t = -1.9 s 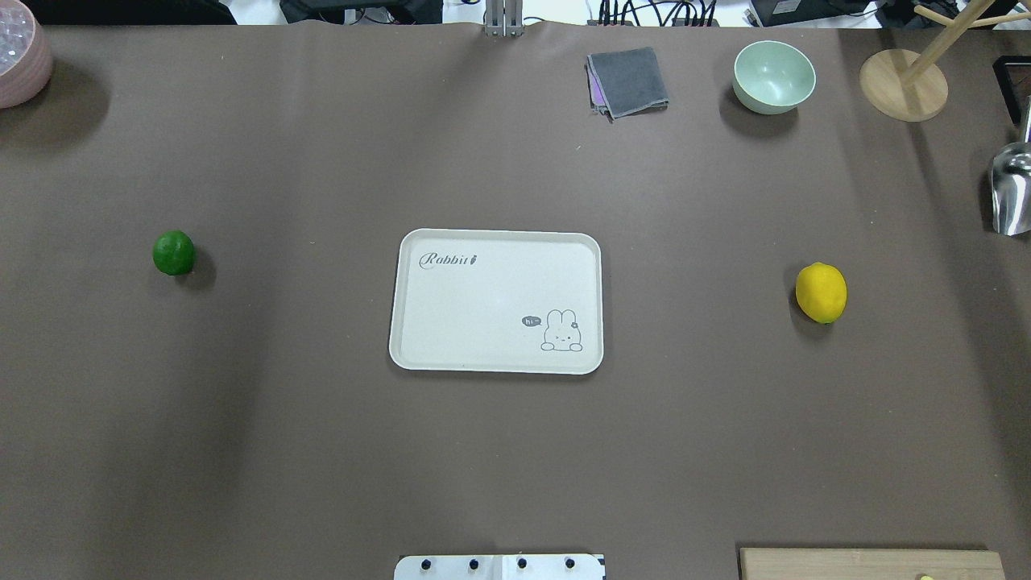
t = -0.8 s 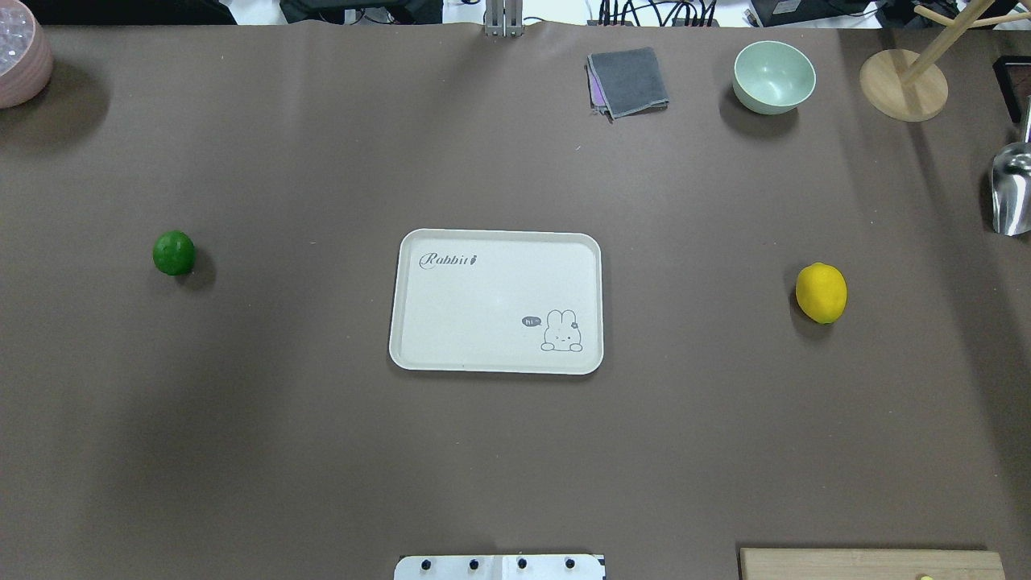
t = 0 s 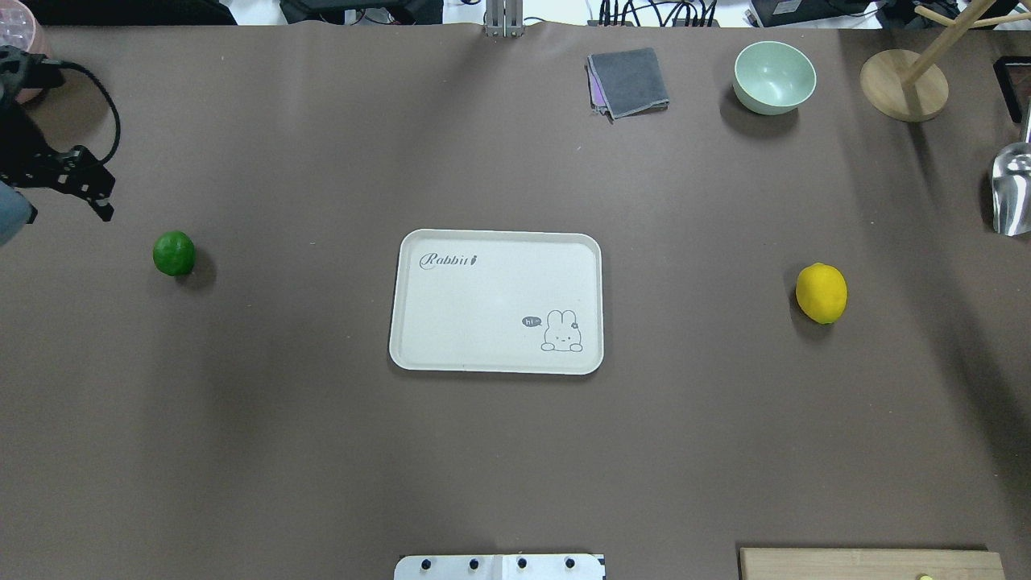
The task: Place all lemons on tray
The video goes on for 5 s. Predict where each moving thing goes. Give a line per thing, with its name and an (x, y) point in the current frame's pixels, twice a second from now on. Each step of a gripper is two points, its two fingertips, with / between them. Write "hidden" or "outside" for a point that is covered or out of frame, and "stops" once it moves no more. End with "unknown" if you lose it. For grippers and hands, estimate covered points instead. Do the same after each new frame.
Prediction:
green lemon: (174, 253) (174, 253) (174, 253) (174, 253) (173, 252) (156, 241) (109, 212) (75, 192) (46, 174) (52, 166) (155, 185)
robot's left gripper: (68, 221)/(136, 220) (121, 235)/(184, 233) (136, 245)/(195, 243) (145, 253)/(203, 251) (161, 256)/(197, 255) (156, 247)/(188, 245) (91, 211)/(126, 210) (21, 171)/(60, 171) (6, 164)/(48, 162) (36, 173)/(79, 166) (178, 206)/(217, 195)
robot's right gripper: outside (921, 191)/(986, 203) (847, 208)/(909, 219) (809, 238)/(869, 245) (804, 259)/(863, 263) (798, 281)/(857, 282) (794, 294)/(852, 292) (806, 294)/(863, 290) (802, 291)/(858, 287) (798, 289)/(852, 286) (801, 294)/(849, 291)

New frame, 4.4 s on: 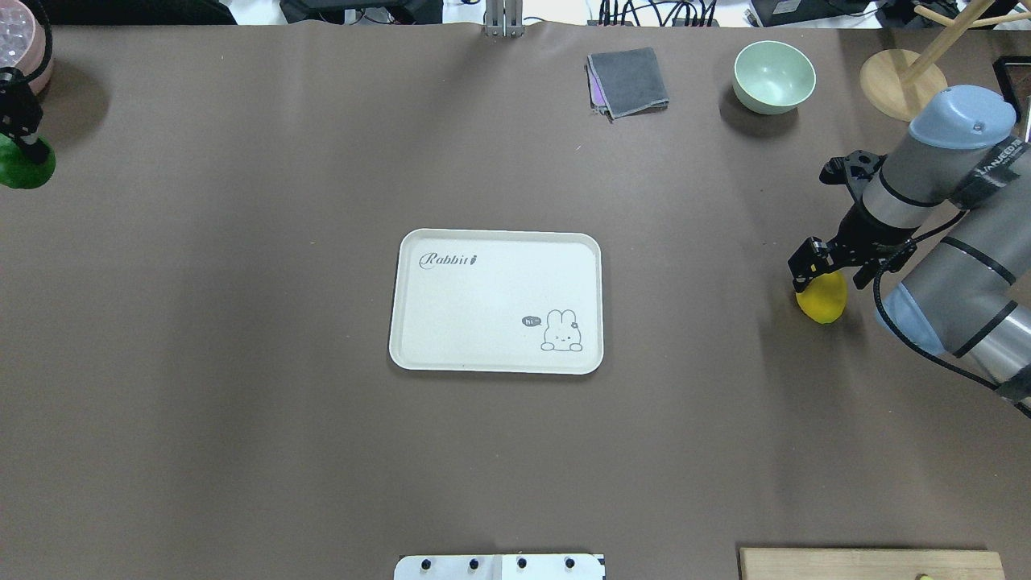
green lemon: (24, 161) (127, 180) (230, 199) (333, 217) (384, 249) (435, 280) (472, 303) stops
yellow lemon: (822, 293) (822, 287) (823, 281) (823, 275) (749, 241) (674, 206) (614, 194) (591, 245) (575, 277) (571, 276) (567, 276)
robot's left gripper: (17, 168)/(60, 162) (139, 197)/(179, 187) (257, 216)/(294, 205) (346, 237)/(379, 225) (418, 276)/(448, 264) (455, 305)/(484, 292) (438, 304)/(492, 279) (312, 259)/(372, 238) (191, 228)/(256, 212) (91, 252)/(159, 247) outside/(41, 272)
robot's right gripper: (798, 288)/(853, 285) (800, 293)/(850, 290) (803, 293)/(842, 291) (789, 268)/(828, 266) (737, 233)/(777, 227) (662, 207)/(701, 197) (590, 184)/(626, 174) (566, 244)/(602, 239) (553, 281)/(589, 276) (550, 263)/(601, 256) (594, 211)/(645, 210)

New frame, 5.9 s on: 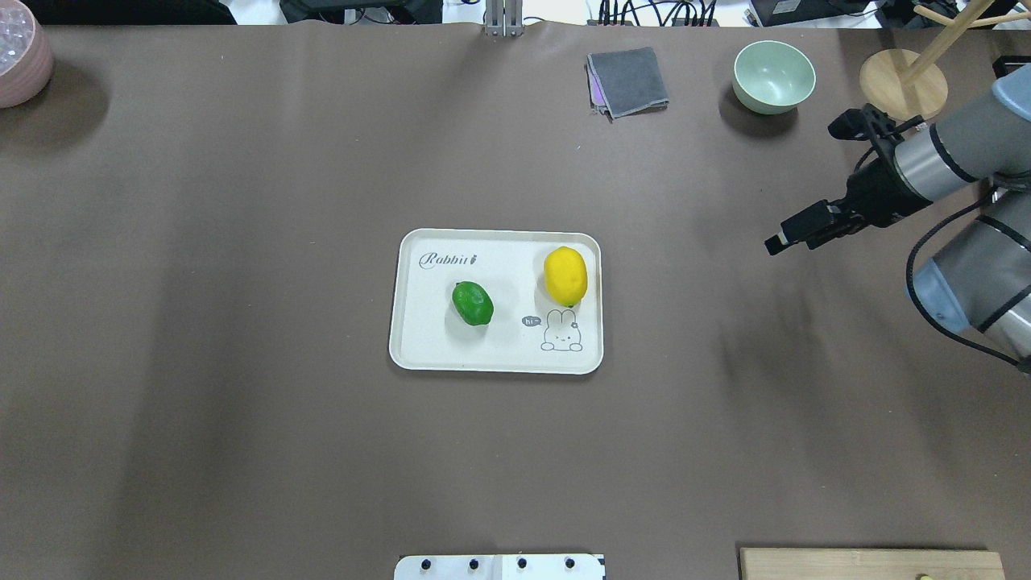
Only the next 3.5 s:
robot's right gripper: (757, 246)/(794, 240) (848, 267)/(888, 266) (918, 243)/(971, 247) (1019, 233)/outside outside outside stops

